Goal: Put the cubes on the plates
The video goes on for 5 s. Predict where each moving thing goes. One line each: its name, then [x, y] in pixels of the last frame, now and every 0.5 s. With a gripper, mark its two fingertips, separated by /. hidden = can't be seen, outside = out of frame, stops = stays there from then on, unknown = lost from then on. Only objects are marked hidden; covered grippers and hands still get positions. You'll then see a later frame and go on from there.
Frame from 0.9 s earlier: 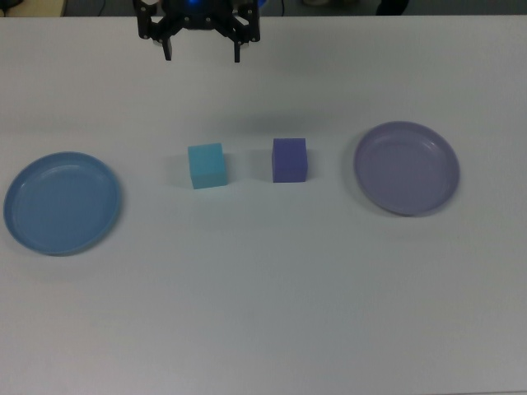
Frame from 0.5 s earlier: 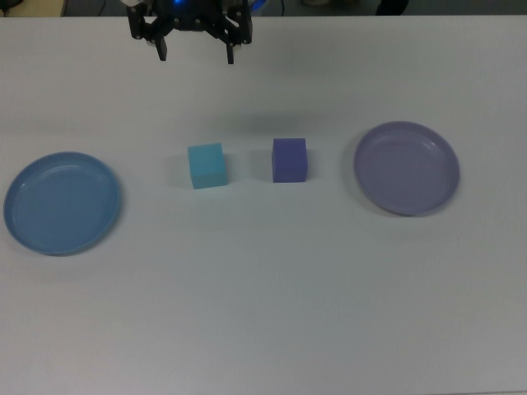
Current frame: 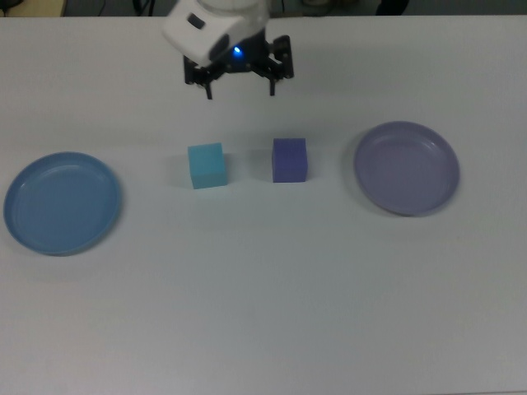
purple cube: [290, 160] [290, 160] [290, 160] [293, 160] [350, 145] [387, 148] [397, 158] stops
gripper: [212, 95]/[269, 92] [265, 129]/[315, 124] [266, 159]/[311, 159] [271, 163]/[300, 163] [314, 146]/[344, 146] [383, 144]/[410, 144] [383, 153]/[419, 154] [378, 132]/[428, 136] [233, 153]/[283, 155] [188, 166]/[234, 166] [177, 161]/[222, 162]

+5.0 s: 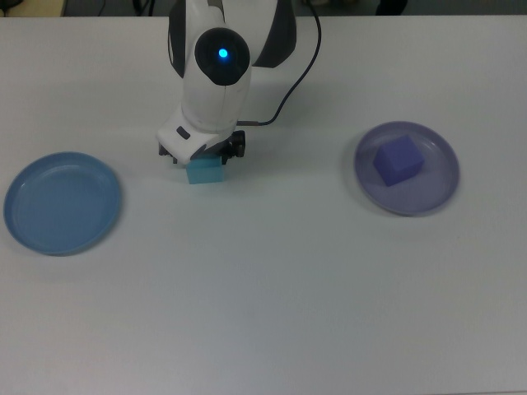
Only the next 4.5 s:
light blue cube: [204, 162] [174, 161] [81, 168] [59, 196] [64, 202] stops
gripper: [177, 161]/[222, 162] [158, 161]/[192, 164] [66, 166]/[102, 172] [50, 191]/[84, 197] [37, 187]/[87, 196] [68, 101]/[128, 108] [156, 53]/[219, 62] [184, 44]/[247, 52] [179, 43]/[241, 52] [177, 42]/[240, 51]

